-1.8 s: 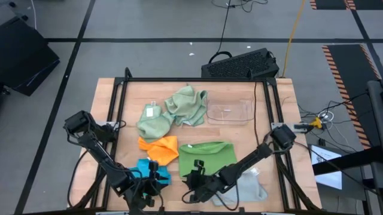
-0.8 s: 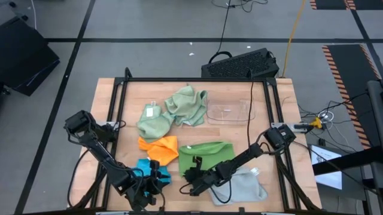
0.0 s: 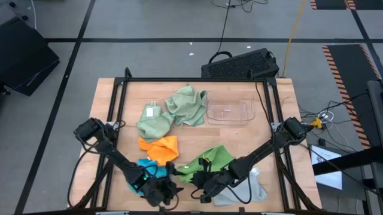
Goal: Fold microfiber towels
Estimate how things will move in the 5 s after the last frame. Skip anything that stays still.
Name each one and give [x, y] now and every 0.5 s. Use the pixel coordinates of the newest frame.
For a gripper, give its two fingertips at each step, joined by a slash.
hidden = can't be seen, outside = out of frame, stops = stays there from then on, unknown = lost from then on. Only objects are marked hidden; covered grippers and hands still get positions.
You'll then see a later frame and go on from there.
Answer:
bright green towel: [206, 164] [206, 164] [203, 162] [192, 152] [185, 148] [194, 163] [197, 165] [197, 164] [193, 148] [193, 147] [195, 154]
robot's left gripper: [185, 176]/[183, 189] [182, 168]/[181, 178] [179, 169]/[179, 171] [169, 152]/[169, 153] [164, 137]/[164, 137] [176, 178]/[176, 178] [179, 172]/[179, 172] [182, 162]/[182, 162] [177, 138]/[177, 138] [181, 148]/[181, 148] [181, 170]/[181, 170]
robot's right gripper: [190, 181]/[190, 180] [190, 179]/[190, 179] [190, 179]/[190, 179] [188, 158]/[188, 158] [192, 135]/[192, 135] [204, 175]/[203, 175] [202, 174]/[202, 174] [204, 164]/[204, 164] [208, 140]/[208, 140] [208, 146]/[208, 146] [205, 169]/[205, 169]

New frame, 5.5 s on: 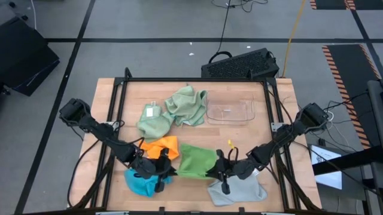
robot's left gripper: [180, 174]/[180, 174] [182, 152]/[182, 152] [185, 148]/[185, 148] [185, 144]/[187, 149] [189, 145]/[190, 151] [187, 151]/[188, 154] [189, 151]/[190, 155] [186, 166]/[186, 169] [192, 170]/[191, 182] [191, 162]/[191, 173] [191, 165]/[191, 167]
robot's right gripper: [204, 175]/[204, 175] [204, 158]/[204, 158] [207, 155]/[207, 155] [207, 153]/[209, 147] [201, 153]/[202, 149] [200, 152]/[200, 152] [200, 154]/[200, 154] [205, 159]/[205, 159] [208, 165]/[208, 165] [209, 169]/[209, 165] [208, 173]/[208, 167]

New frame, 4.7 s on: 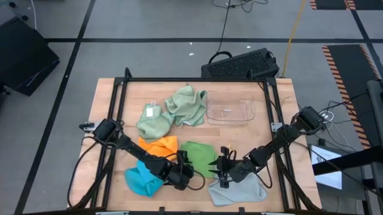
robot's left gripper: [191, 162]/[190, 171] [193, 162]/[193, 163] [194, 162]/[194, 162] [196, 164]/[196, 164] [196, 163]/[196, 165] [195, 160]/[195, 169] [195, 167]/[195, 175] [193, 157]/[192, 164] [202, 152]/[199, 165] [201, 145]/[199, 158] [202, 149]/[202, 155]
robot's right gripper: [209, 170]/[209, 165] [206, 173]/[207, 167] [200, 169]/[202, 158] [202, 168]/[204, 160] [203, 160]/[204, 159] [202, 154]/[203, 154] [205, 152]/[205, 151] [205, 158]/[205, 158] stops

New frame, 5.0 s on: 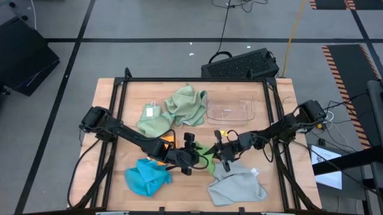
bright green towel: [202, 156] [198, 156] [197, 155] [199, 153] [200, 155] [199, 158] [198, 159] [197, 158] [200, 154] [211, 142] [216, 134]
robot's left gripper: [202, 149]/[202, 155] [192, 153]/[192, 154] [192, 150]/[192, 151] [194, 151]/[194, 152] [194, 152]/[194, 153] [194, 156]/[194, 158] [193, 159]/[193, 160] [194, 158]/[194, 160] [196, 154]/[196, 155] [203, 143]/[203, 146] [199, 130]/[201, 138]
robot's right gripper: [203, 156]/[203, 156] [207, 157]/[207, 148] [201, 165]/[203, 149] [197, 161]/[199, 145] [200, 155]/[201, 147] [201, 156]/[201, 155] [203, 162]/[202, 153] [198, 160]/[198, 150] [202, 151]/[202, 150] [214, 136]/[214, 135] [219, 131]/[219, 130]

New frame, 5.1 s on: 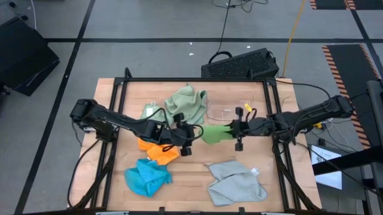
bright green towel: [216, 133] [232, 99] [236, 98] [236, 101] [236, 105] [235, 107] [236, 108] [236, 110] stops
robot's right gripper: [221, 128]/[221, 128] [234, 100]/[234, 100] [238, 99]/[238, 99] [236, 103]/[236, 102] [234, 110]/[234, 109] [234, 114]/[233, 108] [232, 121]/[231, 114] [234, 119]/[234, 117] [234, 120]/[234, 120] [230, 111]/[232, 107] [233, 108]/[233, 107]

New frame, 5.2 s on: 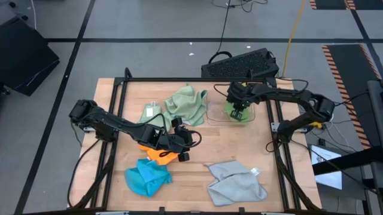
robot's right gripper: [236, 107]/[236, 107] [244, 112]/[244, 112] [244, 111]/[244, 111] [234, 103]/[234, 103] [242, 105]/[242, 105] [243, 108]/[243, 108] [245, 107]/[245, 107] [237, 102]/[237, 102] [239, 107]/[239, 107] [239, 106]/[239, 106] [244, 111]/[244, 111]

